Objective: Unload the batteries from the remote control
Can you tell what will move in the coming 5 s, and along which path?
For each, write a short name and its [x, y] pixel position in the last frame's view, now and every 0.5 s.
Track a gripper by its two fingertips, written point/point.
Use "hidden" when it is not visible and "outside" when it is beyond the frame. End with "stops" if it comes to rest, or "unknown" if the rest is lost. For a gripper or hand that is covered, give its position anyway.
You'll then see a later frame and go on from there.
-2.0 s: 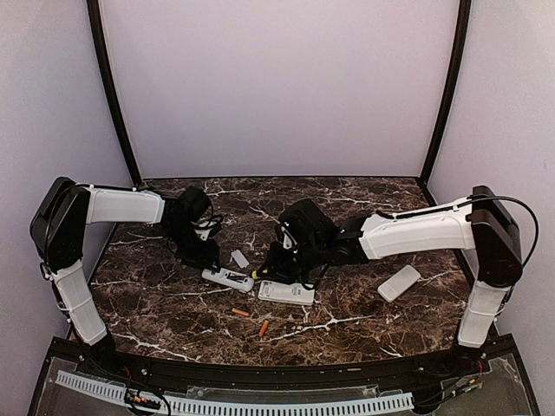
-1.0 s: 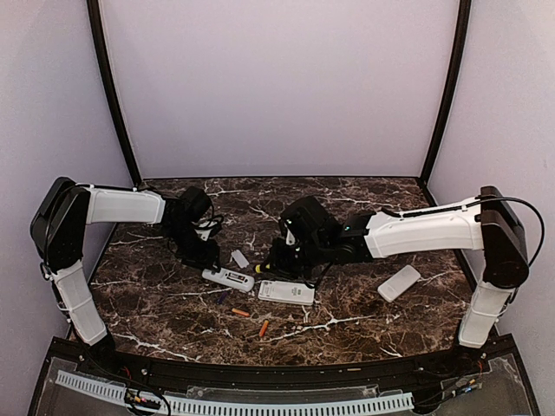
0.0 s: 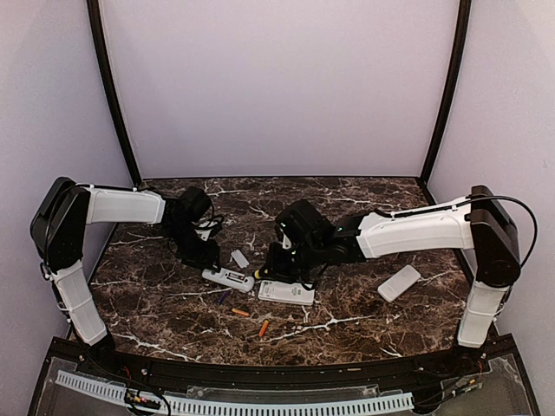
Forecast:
slim white remote control: [228, 278] [228, 278] [228, 278] [229, 279] [234, 286] [239, 293] stops
yellow-handled screwdriver: [260, 274] [259, 276] [259, 276] [260, 276] [263, 276] [266, 276] stops
dark battery with pale label: [238, 276] [238, 276] [238, 276] [238, 278] [243, 286] [247, 294] stops
robot's left gripper: [205, 269]/[220, 271] [205, 269]/[220, 271] [205, 269]/[220, 271] [206, 269]/[220, 271] [207, 268]/[221, 272] [220, 277]/[234, 283] stops
robot's right gripper: [261, 275]/[265, 276] [261, 276]/[265, 278] [259, 276]/[264, 278] [263, 274]/[268, 275] [265, 265]/[270, 265] [268, 275]/[272, 273] [269, 282]/[273, 280] [269, 285]/[273, 283] [268, 285]/[271, 284] [267, 284]/[271, 283] [269, 281]/[273, 281]

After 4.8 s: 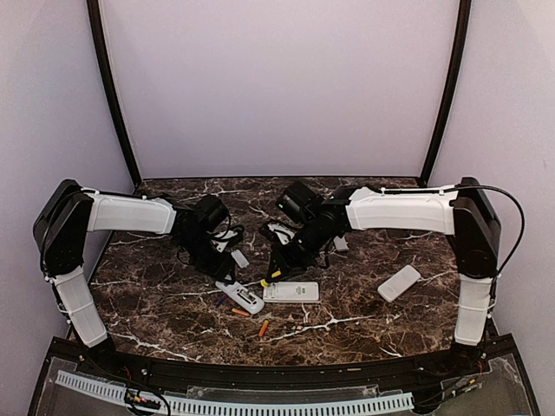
yellow-handled screwdriver: [267, 281] [269, 276] [270, 275] [268, 295] [266, 302] [266, 300] [269, 292] [272, 283] [272, 281] [271, 279] [274, 265]
dark blue battery: [221, 301] [221, 301] [221, 301] [221, 301] [221, 301] [221, 302] [221, 303] [220, 304] [220, 305] [222, 308] [225, 313]
dark battery with pale label: [248, 296] [248, 296] [248, 296] [248, 295] [248, 295] [248, 292] [247, 288] [246, 283] [245, 280] [244, 278] [243, 276]
robot's left gripper: [221, 277]/[234, 283] [220, 276]/[233, 282] [217, 273]/[233, 281] [222, 258]/[241, 265] [232, 270]/[250, 275] [232, 274]/[250, 279] [231, 273]/[249, 278] [222, 261]/[241, 266] [217, 269]/[236, 271] [218, 274]/[237, 276] [218, 275]/[236, 277]
robot's right gripper: [268, 282]/[272, 282] [268, 278]/[272, 278] [269, 277]/[273, 276] [271, 298]/[275, 297] [268, 310]/[272, 308] [272, 299]/[276, 297] [278, 278]/[283, 277] [281, 274]/[286, 273] [272, 293]/[277, 291] [272, 277]/[277, 277] [277, 266]/[282, 265]

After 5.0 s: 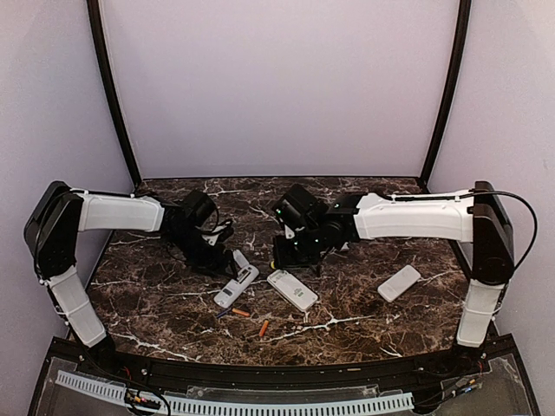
yellow-handled screwdriver: [275, 263] [267, 266] [261, 270] [258, 274] [258, 274] [260, 275] [263, 274] [264, 271] [264, 269] [263, 273] [262, 274]
robot's left gripper: [217, 275]/[236, 276] [212, 287]/[231, 287] [216, 290]/[236, 293] [217, 290]/[237, 294] [220, 291]/[235, 294] stops
robot's right gripper: [277, 264]/[282, 264] [267, 263]/[272, 265] [262, 269]/[267, 270] [258, 272]/[263, 274] [259, 273]/[263, 276] [261, 274]/[265, 276] [264, 273]/[268, 276] [266, 272]/[270, 275] [266, 269]/[270, 272] [265, 272]/[269, 274] [264, 273]/[268, 276]

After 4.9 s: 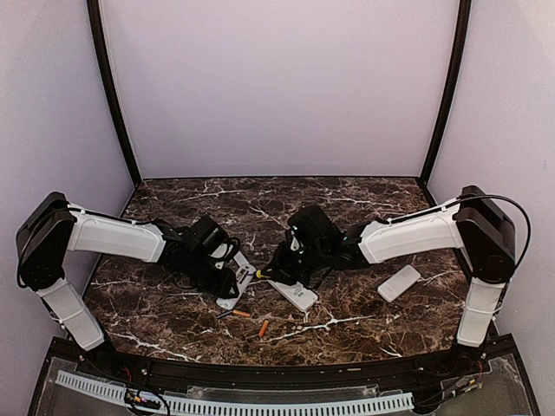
yellow-handled screwdriver: [262, 274] [263, 275] [263, 274] [261, 273] [261, 272] [260, 276] [262, 276] [279, 258] [302, 246] [312, 250] [304, 254]
dark battery with pale label: [241, 276] [241, 276] [241, 276] [241, 276] [241, 276] [242, 276] [243, 276] [249, 285] [253, 294] stops
robot's left gripper: [223, 291]/[236, 294] [223, 291]/[236, 295] [223, 292]/[236, 295] [224, 292]/[237, 295] [224, 292]/[237, 295] [224, 291]/[237, 294] [224, 288]/[237, 291] [208, 278]/[231, 283] [166, 215]/[190, 211] [145, 204]/[168, 199] [141, 203]/[165, 198]
robot's right gripper: [264, 273]/[268, 276] [265, 274]/[268, 277] [266, 274]/[269, 276] [265, 272]/[268, 275] [263, 272]/[266, 275] [262, 277]/[265, 279] [262, 278]/[266, 280] [274, 259]/[277, 261] [318, 248]/[322, 249] [312, 251]/[316, 252] [303, 251]/[312, 254]

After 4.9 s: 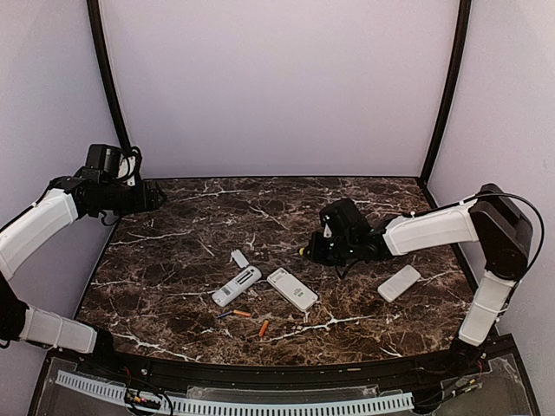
plain white remote control: [399, 283] [399, 283] [399, 283] [399, 283] [399, 283] [399, 284] [395, 282] [375, 272] [320, 265] [270, 261] [263, 266]
yellow-handled screwdriver: [305, 252] [302, 261] [299, 270] stops
white battery cover: [388, 293] [388, 293] [388, 293] [388, 293] [388, 293] [389, 293] [389, 294] [373, 285] [327, 280] [285, 277] [278, 283]
robot's left gripper: [142, 203]/[166, 198] [140, 202]/[164, 197] [138, 198]/[163, 193] [132, 195]/[159, 192] [132, 195]/[158, 192] [132, 195]/[158, 192] [132, 195]/[159, 192] [147, 206]/[171, 201] [205, 245]/[223, 236] [230, 253]/[241, 241] [241, 258]/[248, 248]
robot's right gripper: [305, 252]/[310, 253] [301, 252]/[319, 257] [335, 240]/[368, 251] [387, 265]/[418, 281] [386, 273]/[413, 286] [388, 277]/[410, 287] [390, 278]/[406, 286] [367, 265]/[384, 269] [291, 265]/[307, 258] [261, 267]/[275, 256] [253, 272]/[266, 259]

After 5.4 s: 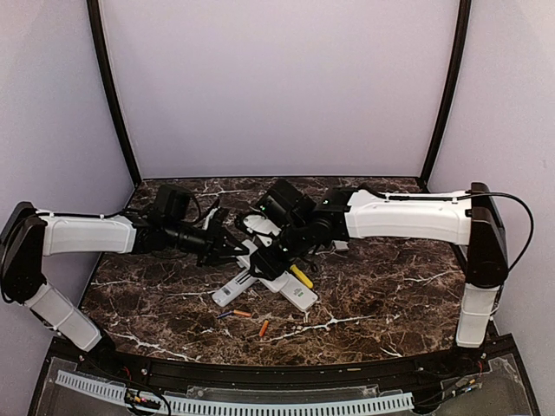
plain white remote control: [263, 266] [261, 262] [249, 235] [238, 216] [234, 211] [234, 211] [234, 211] [234, 211] [233, 211] [232, 215] [220, 221]
white battery cover: [277, 283] [277, 278] [267, 248] [258, 227] [255, 222] [255, 222] [256, 222] [258, 223] [267, 224] [277, 224] [324, 230]
robot's left gripper: [244, 257]/[248, 252] [245, 254]/[248, 250] [228, 227]/[229, 223] [214, 206]/[215, 202] [214, 208]/[215, 204] [214, 206]/[214, 202] [213, 206]/[213, 202] [213, 206]/[213, 202] [213, 206]/[213, 202] [211, 209]/[212, 206] [199, 214]/[202, 211]
robot's right gripper: [252, 274]/[266, 261] [252, 273]/[275, 253] [269, 214]/[303, 217] [261, 218]/[282, 227] [250, 226]/[265, 233] [251, 223]/[259, 227] [255, 223]/[260, 227] [259, 224]/[262, 228] [267, 225]/[268, 227] [274, 224]/[275, 224] [320, 221]/[321, 221]

